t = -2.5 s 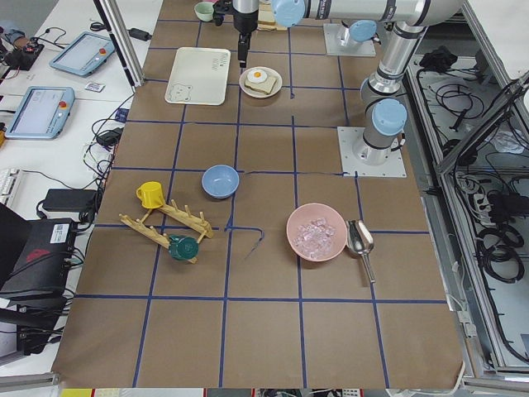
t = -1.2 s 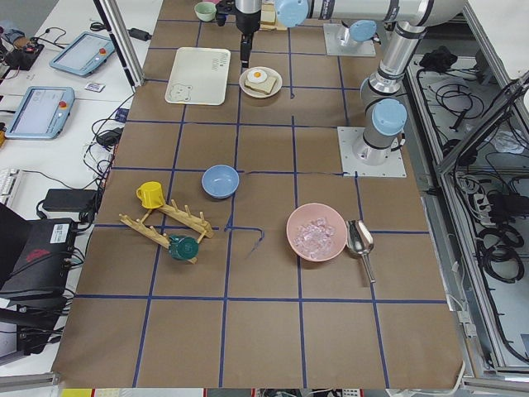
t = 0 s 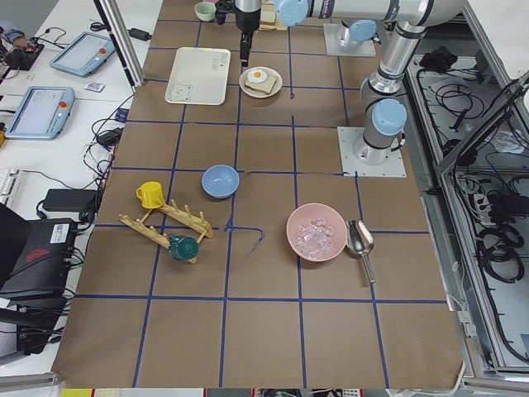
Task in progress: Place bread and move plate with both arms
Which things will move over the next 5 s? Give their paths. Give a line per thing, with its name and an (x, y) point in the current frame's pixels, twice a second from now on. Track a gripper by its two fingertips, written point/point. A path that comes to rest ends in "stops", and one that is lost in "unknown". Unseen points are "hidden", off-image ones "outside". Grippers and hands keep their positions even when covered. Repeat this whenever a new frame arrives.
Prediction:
robot's right gripper: outside outside outside (246, 7)/outside (244, 16)/(250, 7) (246, 20)/(250, 12) (247, 21)/(252, 13) (250, 22)/(255, 15) (253, 20)/(254, 19) (254, 18)/(255, 17) (253, 10)/(253, 9)

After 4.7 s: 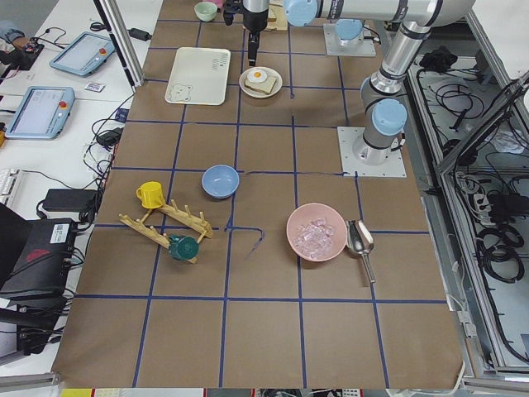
top bread slice: (265, 15) hidden hidden hidden hidden hidden (263, 58) (265, 61) (266, 64) (266, 68) (264, 72)
robot's right gripper: (254, 16)/(254, 15) (252, 5)/(252, 5) outside (246, 2)/(247, 1) (247, 17)/(247, 17) (251, 35)/(252, 35) (251, 47)/(251, 47) (252, 54)/(252, 53) (255, 58)/(255, 58) (252, 63)/(253, 63) (248, 70)/(249, 69)

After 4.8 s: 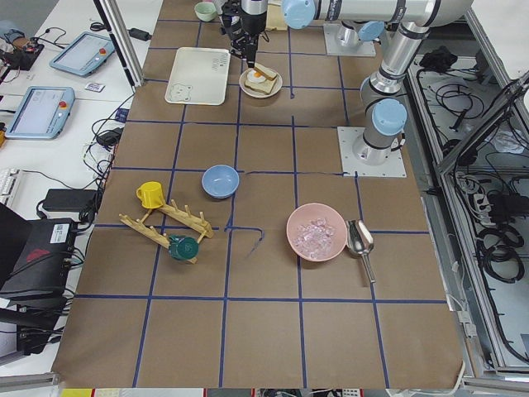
top bread slice: (264, 71) (263, 73) (262, 76) (262, 77) (262, 77) (262, 77) hidden hidden hidden hidden (252, 73)
robot's left gripper: (252, 68)/(253, 51) (251, 68)/(253, 51) (253, 68)/(255, 51) (256, 75)/(255, 57) (262, 86)/(258, 68) (264, 92)/(258, 75) (266, 102)/(260, 86) (266, 103)/(261, 89) (265, 102)/(262, 93) (262, 98)/(262, 97) (256, 93)/(256, 92)
robot's right gripper: (249, 67)/(249, 67) (242, 72)/(252, 66) (237, 58)/(247, 52) (232, 29)/(242, 19) (245, 8)/outside outside outside stops

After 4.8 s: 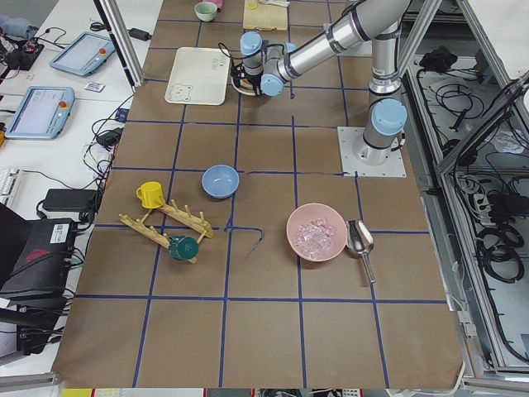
top bread slice: (254, 75) (250, 70) (247, 66) hidden hidden hidden hidden (198, 70) stops
round cream plate: (252, 80) (249, 74) (240, 70) (221, 68) (205, 67) (201, 71) (198, 75) stops
bread slice with fried egg: (252, 80) (249, 74) (246, 70) hidden hidden hidden hidden hidden (198, 76) stops
robot's left gripper: (259, 96)/(258, 95) (255, 87)/(255, 87) (249, 84)/(249, 83) (228, 80)/(228, 79) (210, 82)/(209, 81) (207, 87)/(207, 86) (206, 88)/(205, 88) (207, 91)/(206, 88) (212, 88)/(206, 71) (229, 69)/(223, 50) (255, 64)/(251, 46)

